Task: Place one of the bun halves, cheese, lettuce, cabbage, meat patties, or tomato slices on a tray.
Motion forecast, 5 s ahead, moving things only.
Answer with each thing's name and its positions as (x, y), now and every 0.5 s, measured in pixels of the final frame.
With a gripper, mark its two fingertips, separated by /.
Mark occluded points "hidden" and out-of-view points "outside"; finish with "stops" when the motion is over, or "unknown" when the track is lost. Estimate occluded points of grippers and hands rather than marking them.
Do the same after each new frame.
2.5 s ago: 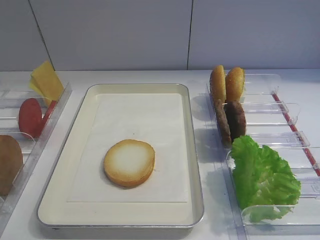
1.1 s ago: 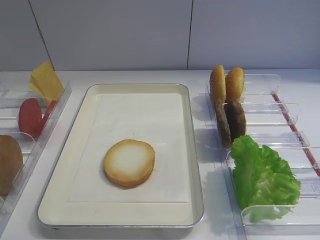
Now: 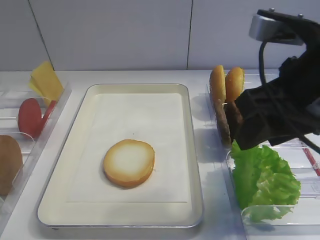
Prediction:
green lettuce leaf: (250, 173) (250, 173) (250, 173) (250, 173) (249, 160) (199, 155) (149, 150) (110, 146) (113, 151) (116, 156) (121, 158)
robot's right gripper: (238, 153)/(263, 150) (235, 153)/(258, 150) (239, 156)/(252, 154) (245, 158)/(249, 157) (245, 133)/(249, 132) (230, 107)/(233, 107) (156, 109)/(160, 108) (83, 124)/(88, 123) (99, 134)/(102, 133) (125, 137)/(129, 136) (136, 142)/(139, 140)

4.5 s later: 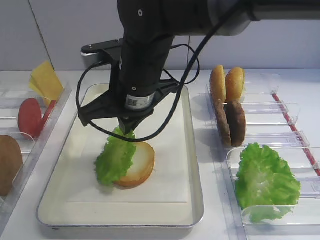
green lettuce leaf: (116, 157) (121, 158) (126, 159) stops
robot's right gripper: (126, 138)/(129, 137) (137, 142)/(140, 140) (125, 150)/(153, 134) (124, 130)/(153, 112) (179, 93)/(209, 82) (275, 89)/(305, 81) outside outside outside outside outside

